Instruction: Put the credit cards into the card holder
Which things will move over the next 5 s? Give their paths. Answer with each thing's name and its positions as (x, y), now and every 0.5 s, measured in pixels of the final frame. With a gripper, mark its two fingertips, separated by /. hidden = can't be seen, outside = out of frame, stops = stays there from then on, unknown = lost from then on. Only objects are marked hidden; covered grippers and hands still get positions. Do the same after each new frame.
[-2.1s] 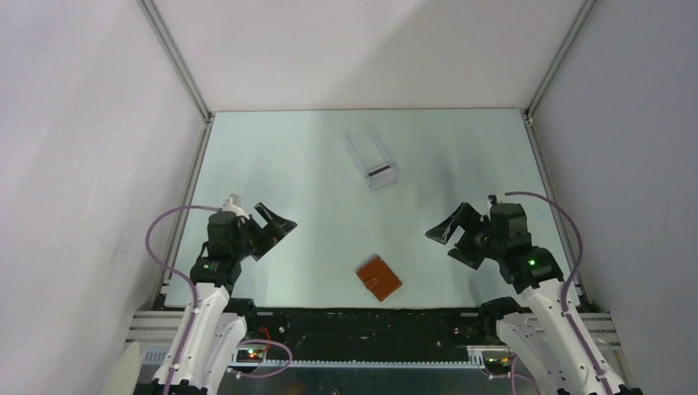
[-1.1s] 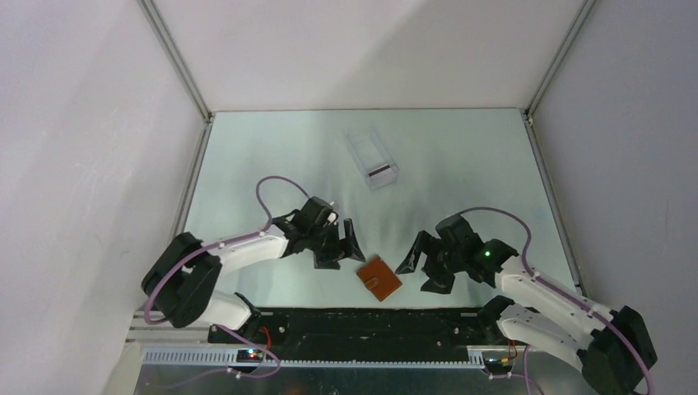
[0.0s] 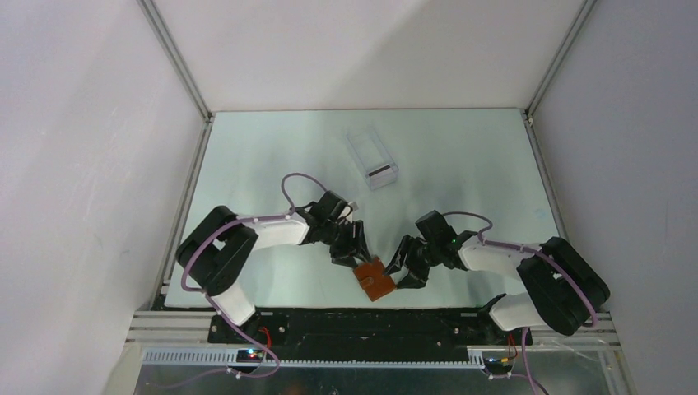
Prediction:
brown leather card holder: (374, 278) (368, 276) (374, 274) (372, 272) (362, 270) (353, 268) (355, 269) (355, 275) (350, 264) (354, 259) (358, 259)
robot's left gripper: (359, 267)/(372, 263) (349, 276)/(360, 273) (357, 271)/(357, 271) (359, 264)/(359, 264) (358, 260)/(359, 260) (332, 267)/(348, 264) (329, 281)/(342, 275) (345, 262)/(351, 259) (338, 254)/(351, 248) (337, 250)/(356, 249) (340, 257)/(353, 257)
robot's right gripper: (383, 274)/(396, 285) (377, 255)/(389, 266) (381, 247)/(402, 259) (376, 257)/(396, 264) (363, 251)/(377, 257) (364, 249)/(382, 255) (354, 253)/(372, 259) (358, 266)/(367, 273) (357, 256)/(357, 256) (363, 256)/(363, 256) (366, 256)/(366, 256)

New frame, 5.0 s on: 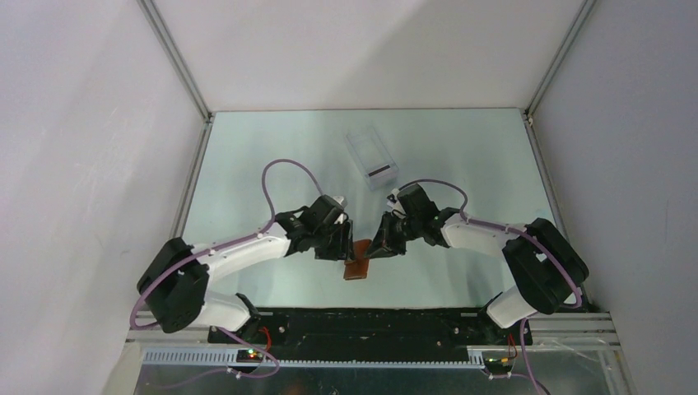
brown leather card holder: (358, 260) (361, 258) (362, 257) (366, 256) (366, 257) (366, 257) (366, 257) (366, 255) (347, 245) (371, 260) (375, 268)
robot's left gripper: (338, 257)/(354, 258) (343, 254)/(352, 254) (316, 261)/(330, 262) (324, 244)/(344, 242) (340, 255)/(356, 256) (342, 258)/(351, 258) (351, 258)/(352, 258) (349, 253)/(349, 253) (344, 229)/(344, 229) (357, 239)/(357, 239) (359, 247)/(359, 247)
robot's right gripper: (366, 256)/(366, 256) (368, 253)/(368, 253) (371, 254)/(371, 254) (376, 254)/(376, 254) (376, 255)/(376, 255) (376, 255)/(376, 255) (376, 254)/(376, 254) (374, 249)/(381, 253) (382, 229)/(402, 238) (386, 238)/(401, 221) (373, 266)/(374, 237)

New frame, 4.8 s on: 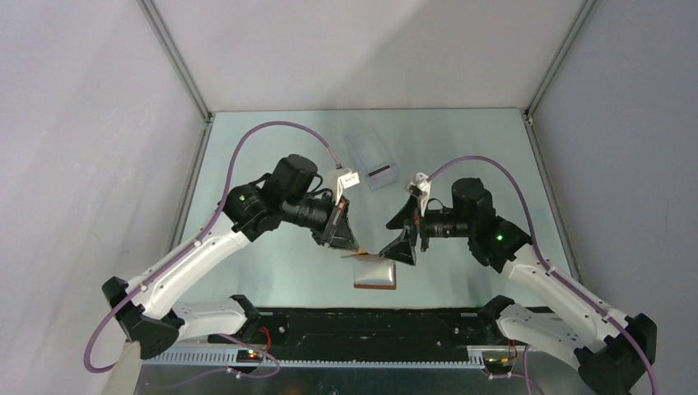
brown leather card holder: (374, 271) (376, 266) (368, 255) (370, 242) (376, 240) (377, 244) stops
robot's left gripper: (358, 247)/(358, 247) (360, 245)/(360, 245) (361, 240)/(361, 240) (326, 223)/(346, 233) (329, 226)/(344, 227) (342, 240)/(353, 242) (350, 238)/(359, 240) (346, 235)/(356, 236) (351, 240)/(358, 241) (350, 238)/(358, 240) (344, 237)/(355, 240)
robot's right gripper: (379, 253)/(385, 227) (369, 271)/(369, 241) (360, 248)/(361, 247) (378, 222)/(378, 222) (379, 231)/(379, 231) stops

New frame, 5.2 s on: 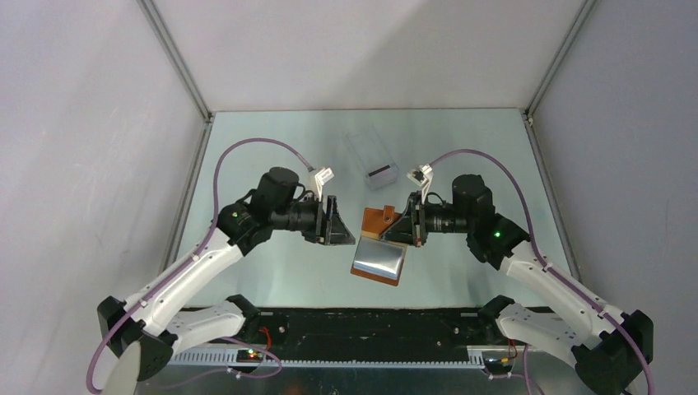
brown leather card holder: (380, 245) (381, 248) (381, 248) (380, 248) (380, 249) (377, 253) (376, 252) (372, 242) (374, 233) (379, 226) (385, 221)
robot's left gripper: (344, 237)/(355, 240) (349, 243)/(358, 246) (342, 239)/(354, 242) (347, 245)/(355, 248) (352, 250)/(360, 252) (355, 244)/(366, 248) (375, 244)/(376, 245) (368, 239)/(368, 239) (369, 232)/(369, 232) (368, 230)/(373, 231) (373, 239)/(379, 239)
robot's right gripper: (380, 235)/(380, 235) (380, 238)/(380, 238) (381, 237)/(381, 237) (380, 238)/(380, 238) (380, 238)/(380, 238) (376, 244)/(376, 244) (374, 241)/(374, 241) (394, 213)/(405, 206) (389, 223)/(397, 214) (376, 219)/(376, 219) (388, 202)/(388, 202)

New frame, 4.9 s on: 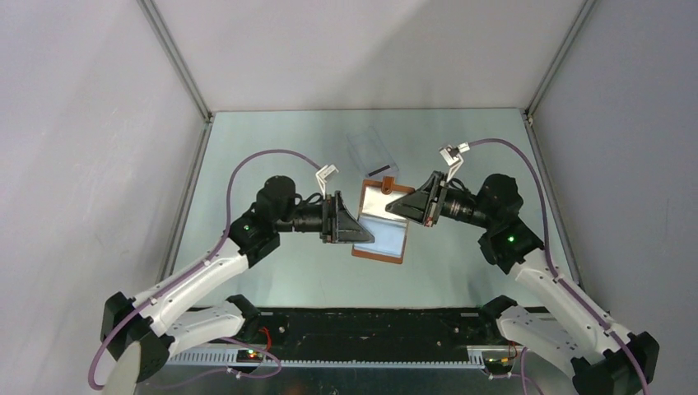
brown leather card holder: (383, 222) (389, 221) (388, 220) (389, 222) (388, 229) (398, 235) (415, 239) (424, 247) (426, 255) stops
robot's left gripper: (367, 238)/(374, 238) (384, 243)/(384, 243) (376, 245)/(376, 245) (382, 235)/(382, 235) (376, 235)/(376, 235) (343, 213)/(361, 221) (340, 212)/(358, 218) (338, 210)/(355, 217) (333, 206)/(351, 203) (332, 218)/(354, 208) (348, 181)/(365, 170)
robot's right gripper: (387, 205)/(387, 205) (396, 202)/(396, 202) (393, 213)/(393, 213) (393, 223)/(393, 223) (388, 229)/(388, 229) (406, 219)/(406, 219) (424, 235)/(424, 235) (437, 238)/(441, 260) (455, 240)/(458, 271) (431, 220)/(454, 239) (416, 223)/(442, 237)

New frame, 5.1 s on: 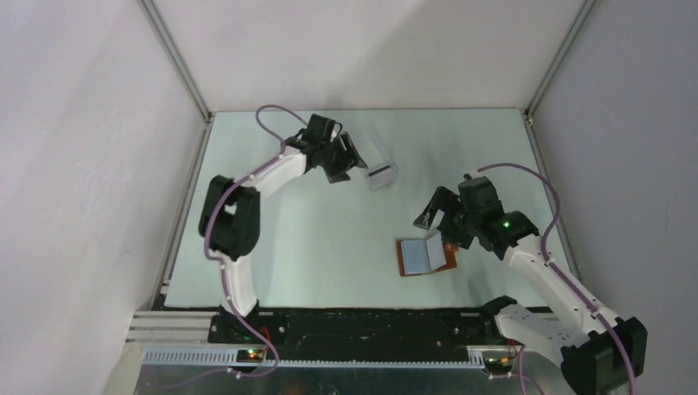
clear plastic box with cards: (372, 157) (370, 159) (363, 168) (353, 182) (348, 194) (344, 200) (343, 199) (342, 200) (336, 208) (331, 215) (334, 220)
robot's left gripper: (350, 177)/(365, 167) (354, 169)/(362, 164) (357, 165)/(357, 165) (341, 188)/(341, 188) (330, 215)/(340, 209) (338, 215)/(357, 216) (345, 226)/(357, 229) (352, 209)/(368, 214) (354, 215)/(363, 219) (358, 216)/(358, 216) (366, 219)/(366, 219)
robot's right gripper: (416, 223)/(442, 236) (415, 223)/(439, 235) (408, 220)/(432, 232) (398, 234)/(423, 241) (417, 243)/(444, 250) (414, 246)/(441, 252) stops

